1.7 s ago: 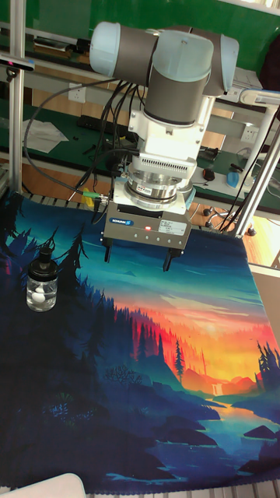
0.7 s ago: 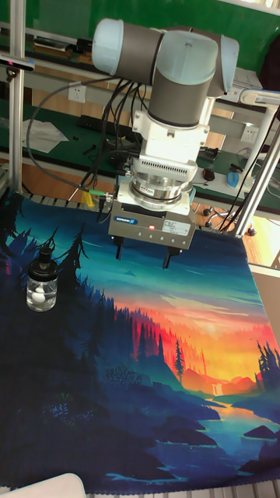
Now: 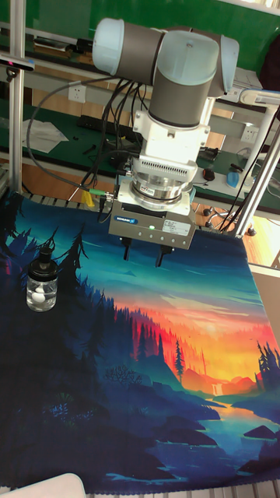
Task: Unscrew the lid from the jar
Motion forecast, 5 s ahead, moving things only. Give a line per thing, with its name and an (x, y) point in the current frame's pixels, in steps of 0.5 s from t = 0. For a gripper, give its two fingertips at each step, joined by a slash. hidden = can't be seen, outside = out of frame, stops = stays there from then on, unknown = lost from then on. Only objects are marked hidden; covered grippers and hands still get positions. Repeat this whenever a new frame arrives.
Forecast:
black two-finger parallel gripper: (126, 260)/(157, 266) (134, 261)/(150, 265) (139, 262)/(146, 264) (139, 262)/(147, 264) (137, 262)/(144, 264) (127, 261)/(135, 262) (118, 259)/(126, 261) (110, 257)/(118, 258) (102, 254)/(110, 255) (99, 251)/(107, 252) (98, 247)/(106, 247)

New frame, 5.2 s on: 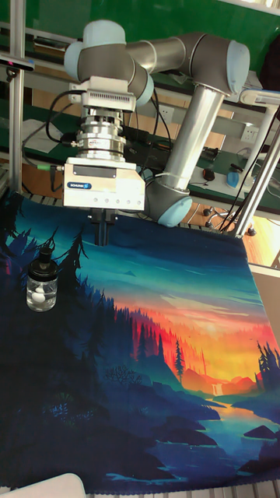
black two-finger parallel gripper: (98, 245)/(106, 246) (96, 243)/(104, 244) (95, 242)/(103, 242) (94, 237)/(102, 238) (93, 233)/(101, 233) (84, 226)/(92, 227) (77, 221)/(84, 222) (80, 221)/(87, 222) (82, 221)/(89, 222) (78, 221)/(85, 222) (70, 221)/(76, 222)

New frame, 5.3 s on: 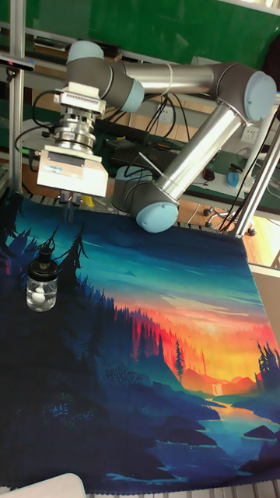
black two-finger parallel gripper: (64, 221)/(71, 222) (54, 221)/(64, 223) (42, 220)/(55, 224) (37, 227)/(54, 230) (34, 238)/(56, 241) (33, 245)/(57, 248) (33, 249)/(57, 251) (33, 252)/(56, 254) (37, 254)/(54, 255) (39, 255)/(53, 256) (39, 256)/(53, 256)

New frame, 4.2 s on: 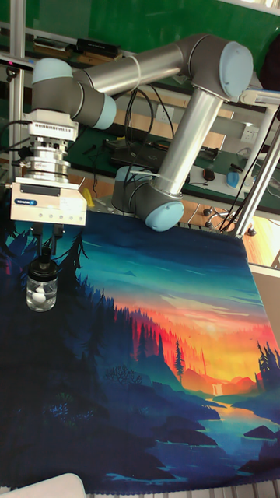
black two-finger parallel gripper: (39, 255)/(53, 255) (39, 256)/(53, 256) (39, 257)/(53, 256) (40, 258)/(54, 257) (42, 259)/(57, 257) (44, 258)/(58, 256) (45, 255)/(59, 253) (46, 253)/(59, 250) (50, 253)/(63, 250) (55, 254)/(67, 250) (59, 252)/(71, 250)

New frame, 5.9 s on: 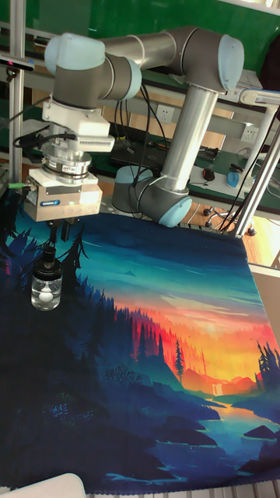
black two-finger parallel gripper: (52, 243)/(64, 241) (50, 243)/(62, 240) (48, 243)/(59, 239) (42, 246)/(57, 241) (35, 250)/(53, 243) (35, 254)/(54, 246) (38, 258)/(56, 249) (40, 262)/(57, 252) (42, 261)/(57, 253) (43, 260)/(57, 254) (45, 260)/(56, 254)

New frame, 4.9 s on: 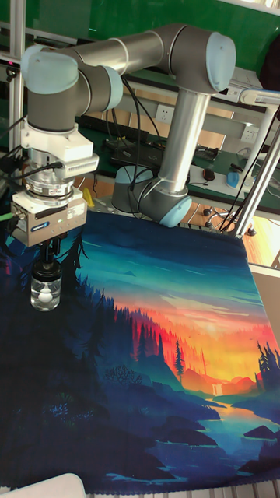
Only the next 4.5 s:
black two-finger parallel gripper: (45, 260)/(56, 254) (45, 260)/(56, 255) (45, 260)/(56, 255) (44, 260)/(56, 255) (45, 261)/(56, 254) (46, 261)/(55, 254) (47, 261)/(55, 254) (49, 261)/(55, 253) (51, 261)/(56, 253) (53, 261)/(56, 252)

